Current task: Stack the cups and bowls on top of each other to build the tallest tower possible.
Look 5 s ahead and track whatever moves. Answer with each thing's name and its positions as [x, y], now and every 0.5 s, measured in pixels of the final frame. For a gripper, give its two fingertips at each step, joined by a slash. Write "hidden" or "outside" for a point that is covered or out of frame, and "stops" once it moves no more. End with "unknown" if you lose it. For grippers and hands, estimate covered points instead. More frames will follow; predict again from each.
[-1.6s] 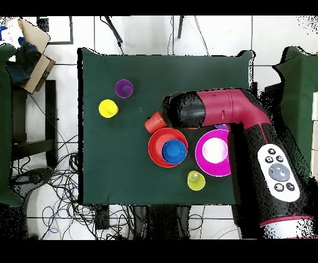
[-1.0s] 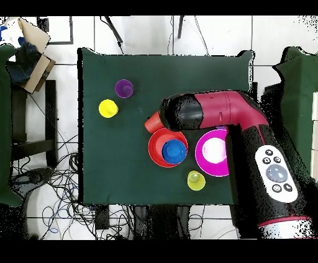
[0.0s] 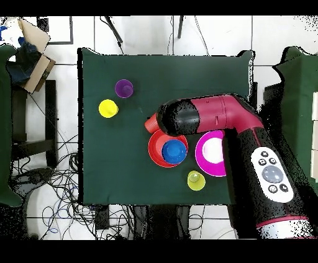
gripper: [173, 110]/[184, 109] [169, 116]/[179, 115] [171, 121]/[182, 121] [177, 121]/[187, 121] [176, 122]/[186, 122] [179, 127]/[188, 127] [183, 128]/[193, 128] [182, 127]/[191, 127] [183, 128]/[193, 128] [186, 133]/[195, 132] [179, 137]/[188, 137]

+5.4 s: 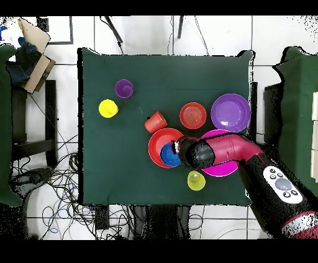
gripper: [177, 142]/[186, 141] [181, 146]/[191, 144] [184, 146]/[194, 145] [181, 149]/[190, 148] [178, 153]/[187, 152] [172, 156]/[181, 155] [167, 160]/[176, 158] [170, 161]/[178, 159] [177, 158]/[186, 157] [183, 156]/[192, 155] [181, 157]/[190, 156]

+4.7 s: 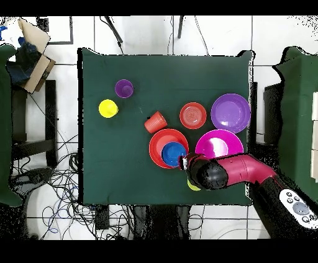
large red bowl: [169, 148] [169, 148] [169, 148] [169, 148] [167, 148] [168, 152] [168, 152] [166, 152] [161, 150] stops
gripper: [182, 157]/[191, 155] [179, 159]/[188, 158] [177, 161]/[186, 160] [176, 160]/[185, 159] [174, 157]/[183, 156] [174, 154]/[183, 154] [175, 153]/[183, 153] [176, 152]/[184, 151] [183, 147]/[192, 146] [187, 144]/[196, 144] [187, 145]/[196, 144]

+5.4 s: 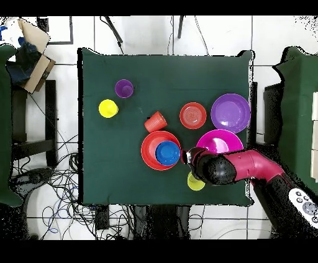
gripper: [184, 151]/[193, 149] [181, 154]/[190, 152] [181, 153]/[190, 152] [179, 154]/[188, 152] [169, 154]/[178, 152] [166, 154]/[175, 152] [170, 154]/[179, 152] [172, 153]/[181, 152] [170, 155]/[179, 153] [167, 155]/[176, 154] [171, 155]/[179, 154]

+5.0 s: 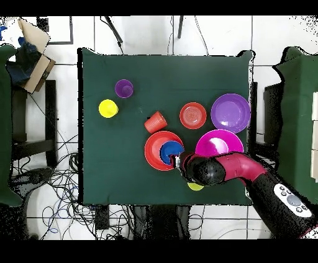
small blue bowl: [172, 153] [173, 153] [172, 154] [172, 154] [172, 154] [172, 150] [170, 146] [171, 146] [173, 150] [169, 154] [169, 155]
gripper: [171, 155]/[179, 154] [173, 155]/[181, 153] [178, 151]/[187, 150] [179, 149]/[188, 148] [176, 146]/[185, 145] [176, 140]/[184, 139] [176, 139]/[184, 138] [175, 139]/[183, 139] [175, 142]/[183, 141] [173, 150]/[181, 149] [172, 157]/[180, 155]

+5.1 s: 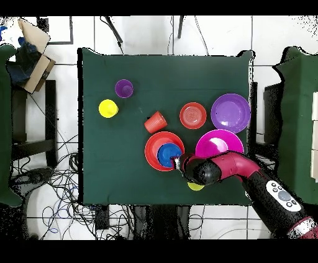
large red bowl: [164, 151] [164, 151] [164, 151] [164, 151] [163, 152] [164, 152] [168, 150] [170, 147] [180, 146] [192, 137] [200, 129]
small blue bowl: [169, 155] [169, 155] [169, 155] [170, 156] [169, 156] [171, 156] [175, 153] [177, 151] [188, 149] [200, 139] [208, 131]
gripper: [171, 157]/[180, 155] [172, 157]/[180, 155] [172, 157]/[180, 155] [175, 155]/[177, 154] [175, 155]/[177, 155] [179, 154]/[180, 154] [185, 148]/[186, 148] [187, 145]/[188, 145] [198, 147]/[199, 147] [213, 134]/[214, 134] [223, 122]/[224, 122]

